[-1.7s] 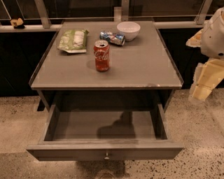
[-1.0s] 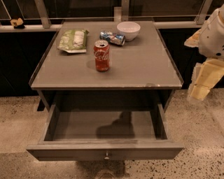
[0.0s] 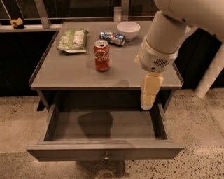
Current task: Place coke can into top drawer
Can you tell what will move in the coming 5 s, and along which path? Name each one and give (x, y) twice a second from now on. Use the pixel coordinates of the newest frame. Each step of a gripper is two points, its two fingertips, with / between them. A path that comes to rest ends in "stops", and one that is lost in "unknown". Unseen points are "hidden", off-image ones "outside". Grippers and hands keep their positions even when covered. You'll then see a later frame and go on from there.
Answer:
red coke can: (102, 56) (102, 56) (102, 56) (102, 56) (102, 56) (102, 56) (102, 56) (98, 56) stops
robot gripper with yellow fingers: (146, 108)/(136, 60) (129, 105)/(126, 57) (114, 98)/(117, 53) (105, 89)/(112, 48) (104, 82)/(115, 44) (102, 77)/(115, 42) (96, 74)/(107, 40) (88, 76)/(95, 41) (87, 74)/(94, 41) (89, 71)/(98, 38) (91, 68)/(101, 36)

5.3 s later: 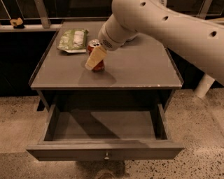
red coke can: (96, 56) (96, 56) (96, 56) (96, 56) (96, 56) (96, 56) (96, 56) (95, 55) (95, 55) (93, 57) (91, 58)
robot gripper with yellow fingers: (88, 68)/(100, 38) (92, 71)/(103, 41) (92, 74)/(104, 43) (92, 75)/(104, 45) (91, 77)/(104, 46) (89, 78)/(102, 48) (87, 79)/(100, 49) (87, 79)/(99, 49) (87, 79)/(99, 50) (87, 79)/(94, 59) (86, 79)/(91, 64)

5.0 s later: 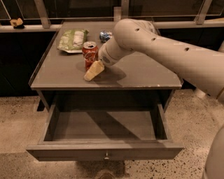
red coke can: (91, 58) (89, 58) (87, 58) (85, 56) (83, 54) (80, 48) (78, 43) (82, 43) (85, 38) (108, 31) (131, 24)
robot gripper with yellow fingers: (86, 79)/(91, 64) (86, 78)/(90, 66) (86, 78)/(89, 66) (86, 76)/(88, 63) (85, 73)/(88, 61) (88, 70)/(90, 58) (90, 67)/(91, 54) (95, 69)/(96, 54) (98, 65)/(99, 50) (118, 59)/(119, 44) (139, 54)/(139, 39)

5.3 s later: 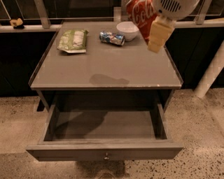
red coke can: (146, 20) (144, 45) (138, 60) (133, 70) (134, 85) (132, 102) (126, 115) (123, 119) (121, 120) (121, 118) (119, 117)
robot gripper with yellow fingers: (153, 50)/(152, 35) (150, 72)/(150, 57) (145, 86)/(145, 71) (141, 96)/(141, 80) (141, 110)/(141, 94) (139, 126)/(139, 111) (133, 138)/(133, 123) (128, 141)/(129, 126) (126, 140)/(127, 126) (125, 137)/(126, 124) (123, 134)/(124, 122)

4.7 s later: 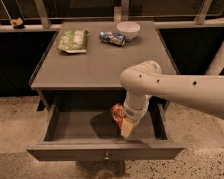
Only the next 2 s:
robot gripper with yellow fingers: (124, 136)/(126, 123) (122, 134)/(124, 121) (120, 133)/(123, 121) (121, 132)/(124, 117) (123, 130)/(128, 109)

